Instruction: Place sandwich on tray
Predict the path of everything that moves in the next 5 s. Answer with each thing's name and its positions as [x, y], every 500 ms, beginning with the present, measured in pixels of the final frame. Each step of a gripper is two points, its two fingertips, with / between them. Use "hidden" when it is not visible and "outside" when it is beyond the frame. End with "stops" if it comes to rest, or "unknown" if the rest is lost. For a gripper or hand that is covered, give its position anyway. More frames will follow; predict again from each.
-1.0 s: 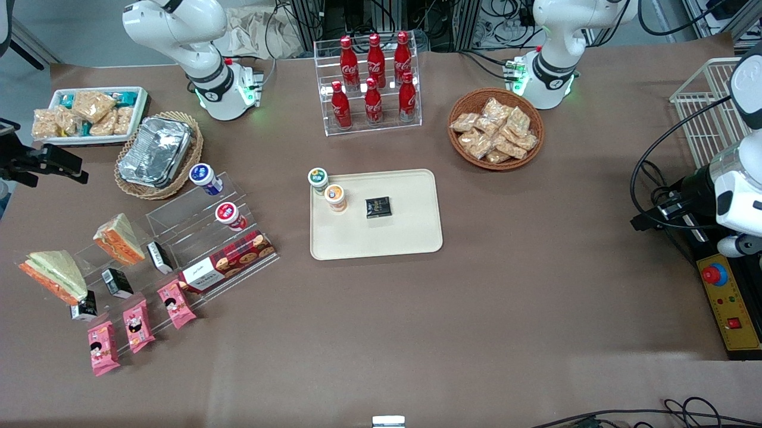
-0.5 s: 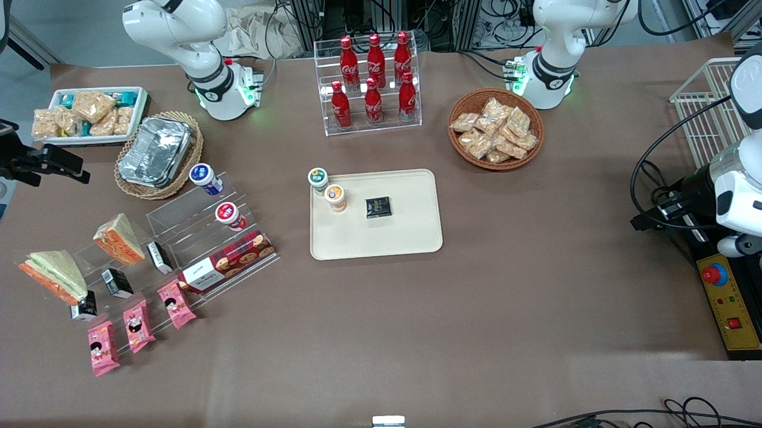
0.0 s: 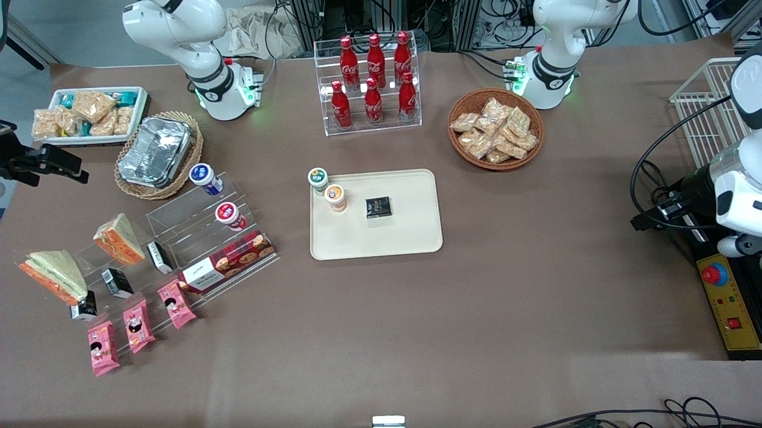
wrapped triangular sandwich: [56, 275] [56, 275] [56, 275] [56, 275] [56, 275] [56, 275] [53, 280] [55, 264] [136, 245] [266, 242] [348, 246]
gripper: [42, 182]/[87, 179] outside/[42, 185] outside/[29, 210] outside/[36, 246] [25, 283]/[61, 265] [36, 283]/[69, 266] [51, 280]/[65, 272] [25, 276]/[42, 265] [115, 242]/[123, 233] [273, 233]/[277, 224] [348, 251]/[349, 243]

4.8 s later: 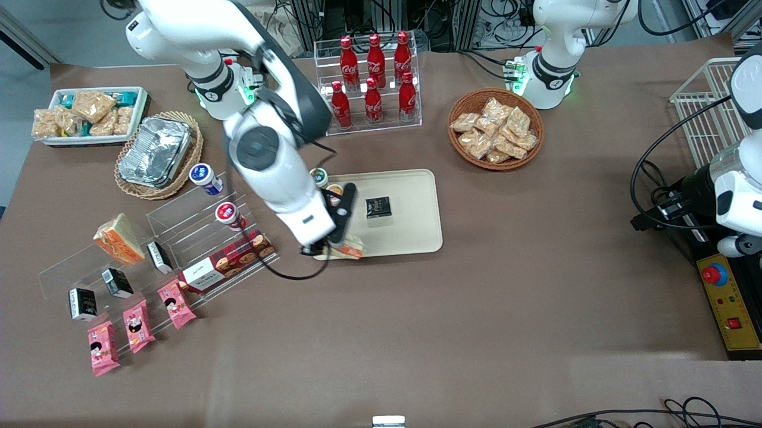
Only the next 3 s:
wrapped triangular sandwich: [341, 246] [359, 245] [366, 239] stops
gripper: [326, 245]/[328, 236] [368, 249]/[369, 242] [365, 243]/[365, 236] [365, 246]/[364, 232] [331, 250]/[335, 218] [230, 242]/[254, 209] [115, 242]/[156, 214]

